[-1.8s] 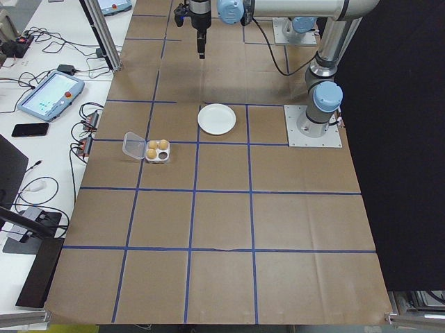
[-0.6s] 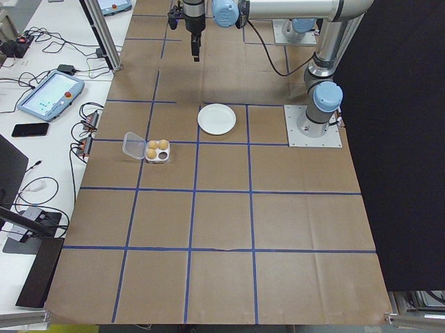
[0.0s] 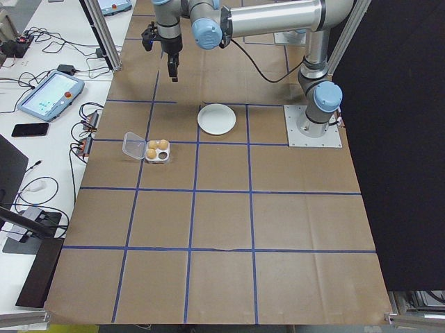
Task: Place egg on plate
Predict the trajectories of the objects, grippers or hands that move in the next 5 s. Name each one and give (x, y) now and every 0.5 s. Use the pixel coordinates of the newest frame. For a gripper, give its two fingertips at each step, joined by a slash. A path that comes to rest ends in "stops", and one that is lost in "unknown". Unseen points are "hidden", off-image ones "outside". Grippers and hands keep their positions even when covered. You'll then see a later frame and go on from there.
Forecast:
brown egg: (163, 144) (163, 144) (163, 144) (163, 144) (163, 144) (163, 144) (163, 144) (163, 144) (163, 144) (163, 138) (182, 122)
robot's left gripper: (175, 82)/(176, 67) (151, 111)/(154, 94) (152, 131)/(155, 115) (159, 145)/(162, 129) (164, 153)/(167, 137) (163, 154)/(166, 139) (163, 152)/(165, 141) (163, 150)/(164, 143) (162, 146)/(163, 144) (163, 140)/(163, 140) (176, 118)/(176, 118)

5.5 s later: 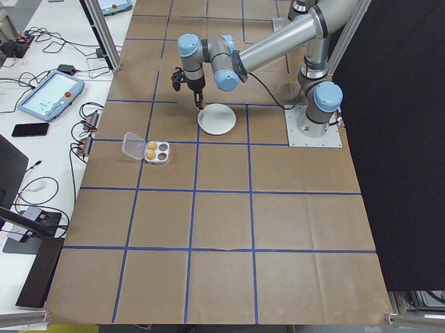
brown egg: (202, 105) (202, 112) (203, 119) (204, 123) stops
robot's left gripper: (202, 106)/(202, 106) (214, 119)/(214, 106) (210, 116)/(209, 102) (206, 101)/(206, 86) (189, 103)/(194, 88) (167, 117)/(177, 102) (146, 124)/(165, 115) (135, 143)/(157, 137) (139, 151)/(159, 144) (141, 153)/(160, 146) (142, 156)/(160, 150)

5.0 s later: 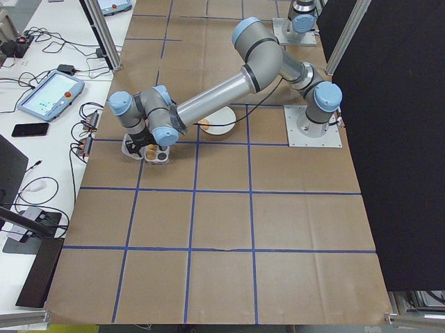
brown egg: (150, 154) (151, 154) (151, 154) (151, 154) (151, 154) (151, 152) (163, 135) (175, 117) (185, 113) (196, 113) (206, 112)
robot's left gripper: (142, 156)/(160, 150) (145, 157)/(160, 152) (145, 156)/(158, 152) (147, 155)/(155, 152) (147, 155)/(154, 152) (147, 152)/(152, 150) (151, 139)/(157, 136) (171, 117)/(175, 113) (195, 103)/(196, 98) (206, 117)/(206, 105) (207, 118)/(208, 103)

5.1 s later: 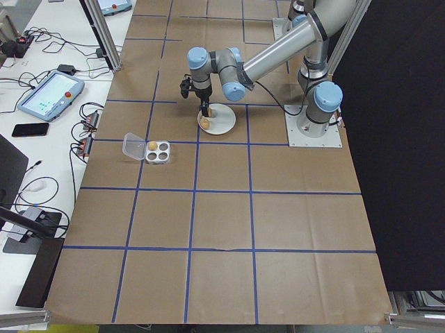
brown egg: (152, 146) (152, 146) (152, 146) (152, 146) (152, 146) (152, 146) (152, 146) (152, 146) (158, 141) (167, 130) (177, 120)
robot's left gripper: (207, 117)/(207, 102) (200, 103)/(201, 88) (183, 99)/(182, 83) (158, 120)/(158, 103) (146, 145)/(148, 128) (148, 154)/(151, 137) (150, 154)/(153, 141) (151, 152)/(152, 143) (151, 149)/(152, 145) (153, 143)/(153, 139) (169, 126)/(170, 123)

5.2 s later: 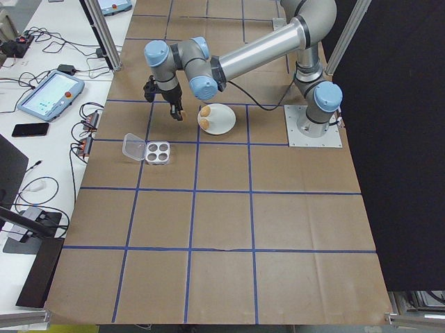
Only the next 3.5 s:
brown egg: (181, 115) (191, 116) (200, 116) (209, 117) stops
robot's left gripper: (181, 117)/(181, 114) (202, 108)/(202, 105) (208, 119)/(208, 106) (208, 116)/(208, 102) (210, 101)/(209, 87) (216, 80)/(214, 67) (212, 61)/(211, 48) (206, 55)/(205, 41)

